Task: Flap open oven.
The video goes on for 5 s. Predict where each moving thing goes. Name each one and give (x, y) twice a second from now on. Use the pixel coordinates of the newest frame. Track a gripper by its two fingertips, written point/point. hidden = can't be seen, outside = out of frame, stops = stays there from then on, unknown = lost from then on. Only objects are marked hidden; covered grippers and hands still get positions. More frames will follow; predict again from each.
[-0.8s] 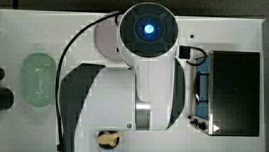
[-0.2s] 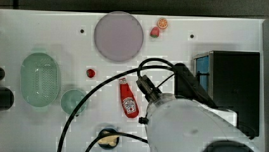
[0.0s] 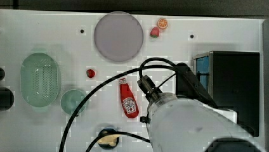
blue oven door with black handle: (202, 87) (202, 87) (202, 87) (202, 87) (202, 87) (202, 87) (202, 87) (200, 87) (197, 87) (187, 86) (179, 86)
gripper: (168, 114)/(149, 88) (155, 106)/(148, 97) (169, 111)/(162, 105) (205, 103)/(196, 101) (222, 96)/(213, 94) (210, 96)/(203, 95) (209, 95)/(202, 95) (208, 94)/(201, 93) (199, 90)/(192, 90) (178, 87)/(172, 88) (165, 90)/(160, 91)

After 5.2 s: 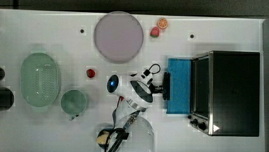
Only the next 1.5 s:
gripper: (164, 91)/(159, 91) (160, 82)/(155, 82) (148, 65)/(143, 61) (154, 73)/(148, 66)

